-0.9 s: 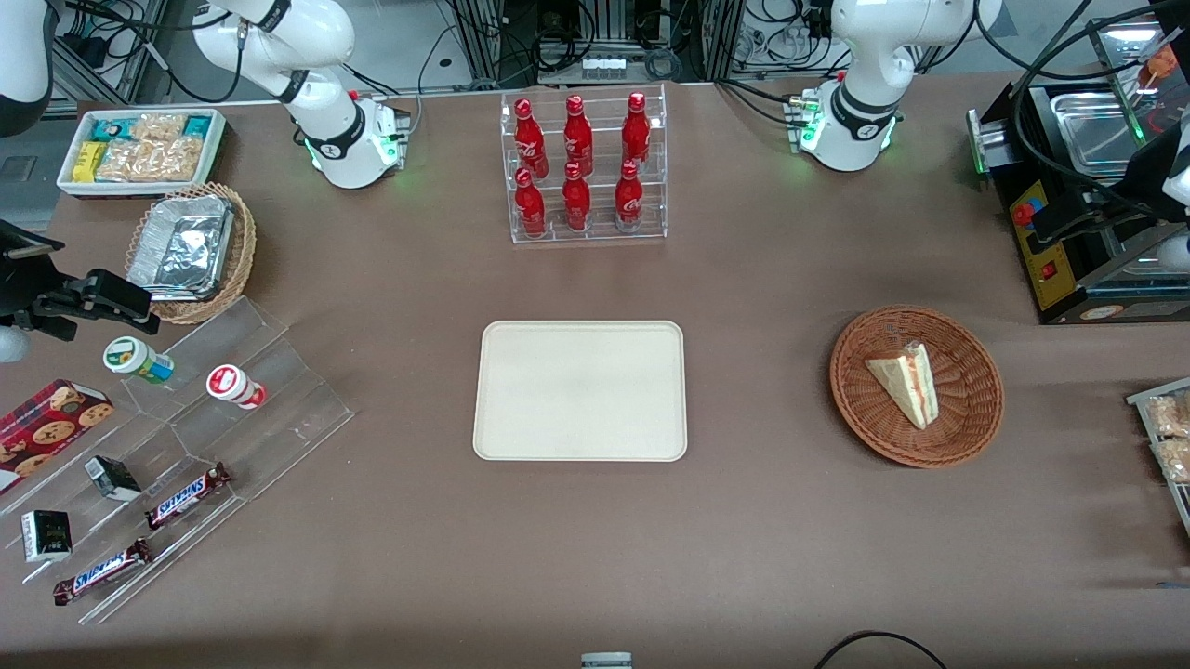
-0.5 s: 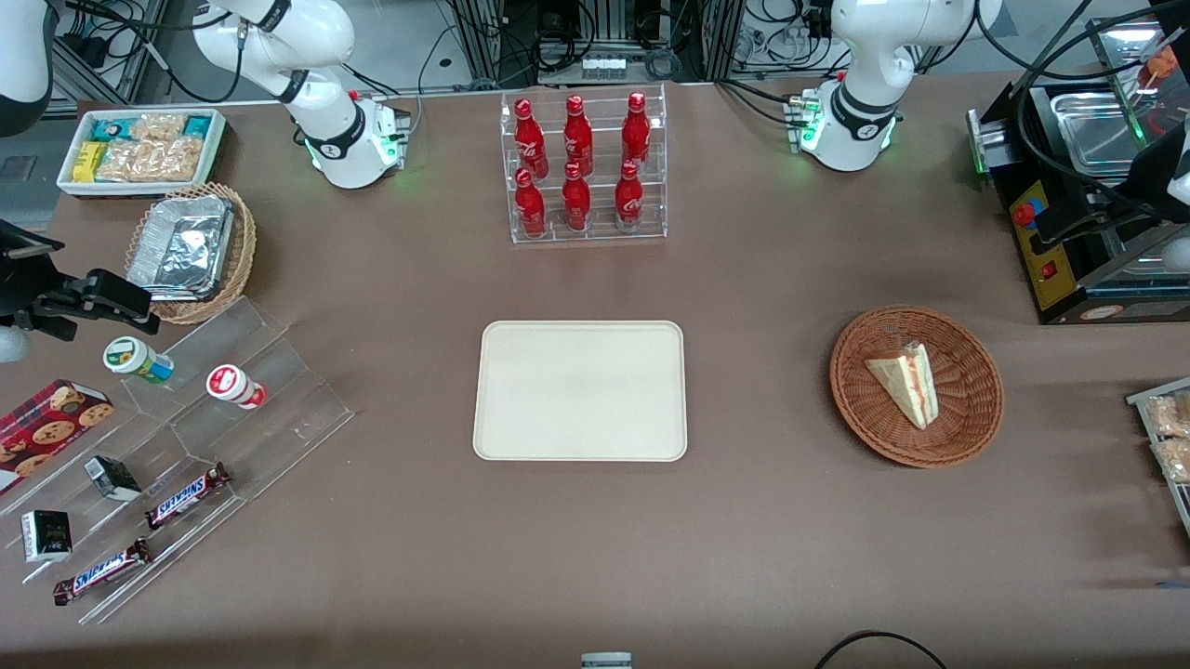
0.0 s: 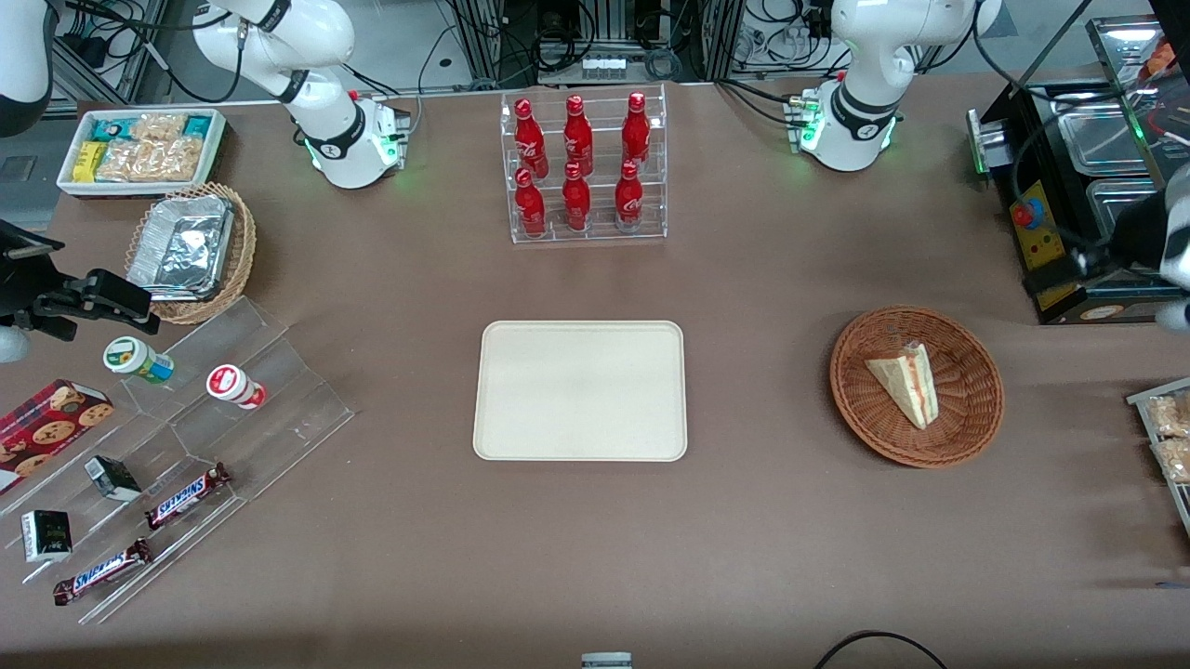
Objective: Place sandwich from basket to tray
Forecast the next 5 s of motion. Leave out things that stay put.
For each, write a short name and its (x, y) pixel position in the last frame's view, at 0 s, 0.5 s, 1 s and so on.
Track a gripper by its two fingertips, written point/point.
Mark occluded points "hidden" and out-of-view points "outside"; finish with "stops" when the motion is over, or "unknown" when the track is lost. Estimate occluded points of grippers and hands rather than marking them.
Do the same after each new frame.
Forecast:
triangular sandwich: (907, 383) (907, 383) (907, 383) (907, 383) (907, 383) (908, 382) (915, 376) (901, 374) (825, 380) (770, 375) (714, 375)
gripper: (1030, 285)/(1098, 263) (994, 345)/(1047, 315) (951, 373)/(990, 340) (916, 377)/(950, 343) (900, 385)/(934, 353) (887, 386)/(913, 362) (896, 376)/(910, 363) (889, 363)/(905, 350) (811, 367)/(831, 358) (752, 353)/(773, 346) (673, 348)/(693, 346)

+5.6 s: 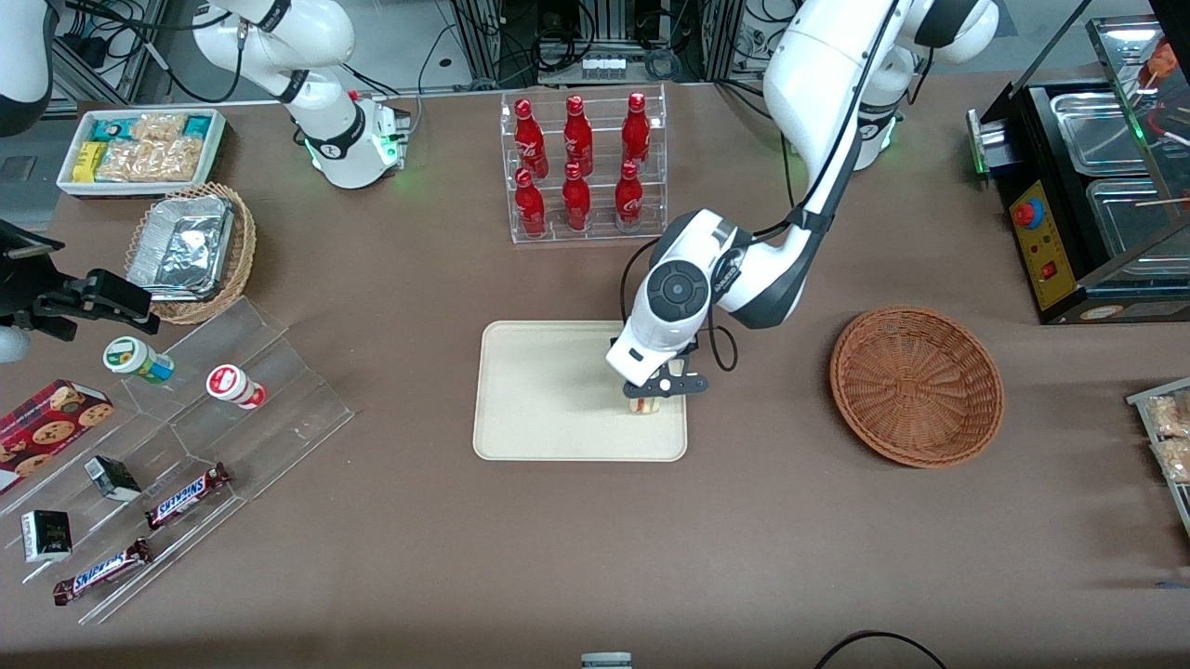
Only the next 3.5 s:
gripper: (639, 358)/(659, 356) (640, 366)/(659, 364) (633, 372)/(658, 370) (639, 372)/(690, 363) (754, 375)/(814, 363) (863, 330)/(930, 321) (889, 298)/(960, 293) (942, 278)/(1017, 273)

